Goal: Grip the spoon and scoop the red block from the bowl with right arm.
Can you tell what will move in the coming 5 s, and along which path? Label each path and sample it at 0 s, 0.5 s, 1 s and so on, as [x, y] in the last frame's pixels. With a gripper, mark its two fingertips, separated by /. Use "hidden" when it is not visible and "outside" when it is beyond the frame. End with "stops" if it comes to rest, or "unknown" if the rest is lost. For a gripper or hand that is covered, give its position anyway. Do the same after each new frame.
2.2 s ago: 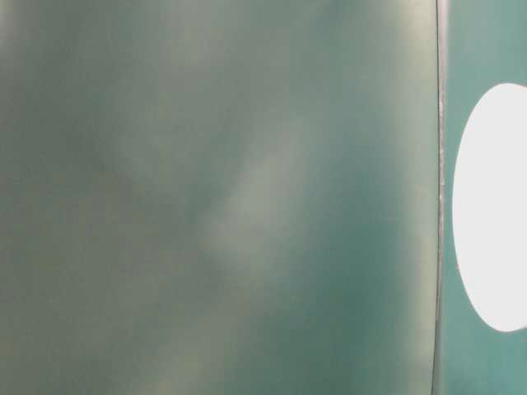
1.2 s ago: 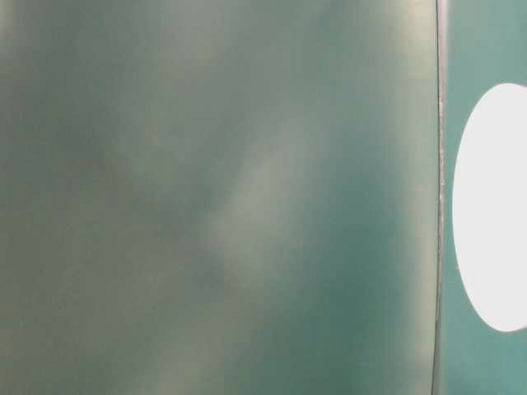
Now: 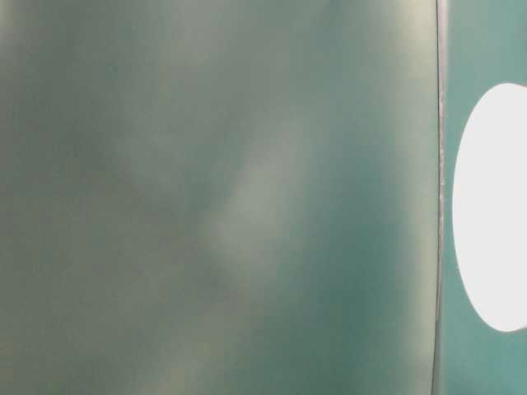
red plastic spoon: hidden hidden hidden hidden hidden hidden hidden hidden hidden [497, 57] [438, 86]

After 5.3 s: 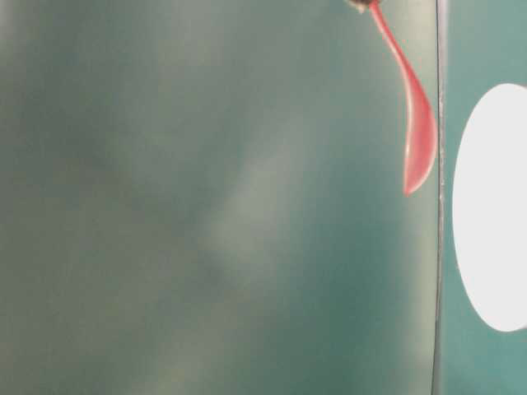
red plastic spoon: [413, 95] [408, 121] [433, 150] [436, 145] [444, 139] [457, 133] [470, 128] [471, 149] [470, 167] [473, 190] [474, 203]
black robot gripper: [366, 6]/[376, 2] [350, 41]/[361, 34] [366, 87]/[375, 81] [367, 97]/[373, 92] [378, 106]/[382, 100] [406, 110]/[409, 106] [434, 115]/[435, 112] [439, 138]/[442, 135] [437, 154]/[441, 151] [431, 171]/[437, 167] [425, 179]/[430, 175]

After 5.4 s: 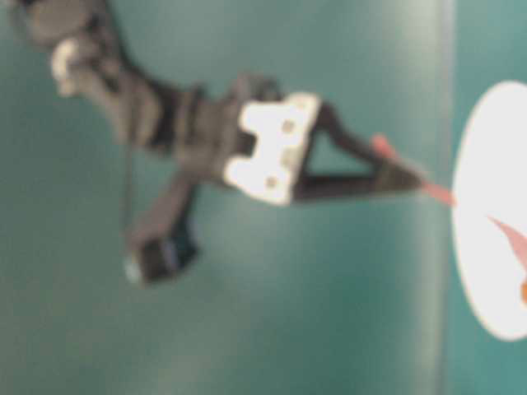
red plastic spoon: [476, 212] [477, 206] [481, 198] [476, 155] [473, 123] [479, 114] [478, 132] [475, 168] [475, 206] [473, 219] [468, 220]
small red-orange block: [525, 292] [522, 295] hidden hidden hidden hidden hidden hidden [523, 289] [518, 295] [508, 296]
black robot gripper: [420, 185]/[426, 180] [421, 175]/[427, 170] [424, 166]/[430, 161] [413, 124]/[417, 119] [407, 96]/[409, 92] [420, 94]/[422, 90] [432, 119]/[435, 115] [432, 154]/[436, 150] [426, 186]/[430, 181] [413, 192]/[418, 186] [407, 187]/[412, 181]

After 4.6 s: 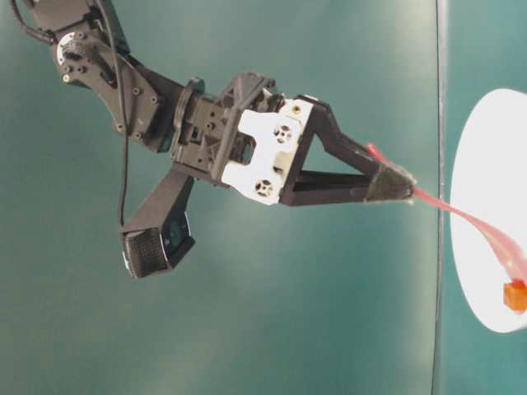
red plastic spoon: [473, 221] [467, 220] [462, 218] [456, 216] [433, 189] [410, 161] [385, 154] [346, 167] [328, 163] [328, 161] [322, 164]
small red-orange block: [516, 296] [505, 295] [494, 295] [483, 294] [452, 262] [420, 229] [391, 223] [352, 236] [334, 233] [334, 230] [328, 233]
black robot gripper: [410, 193]/[415, 187] [406, 185]/[411, 179] [402, 177]/[408, 170] [398, 169]/[404, 162] [382, 135]/[390, 129] [367, 101]/[375, 96] [340, 90]/[349, 85] [299, 104]/[309, 99] [281, 100]/[291, 95] [280, 99]/[291, 93] [275, 101]/[286, 95]

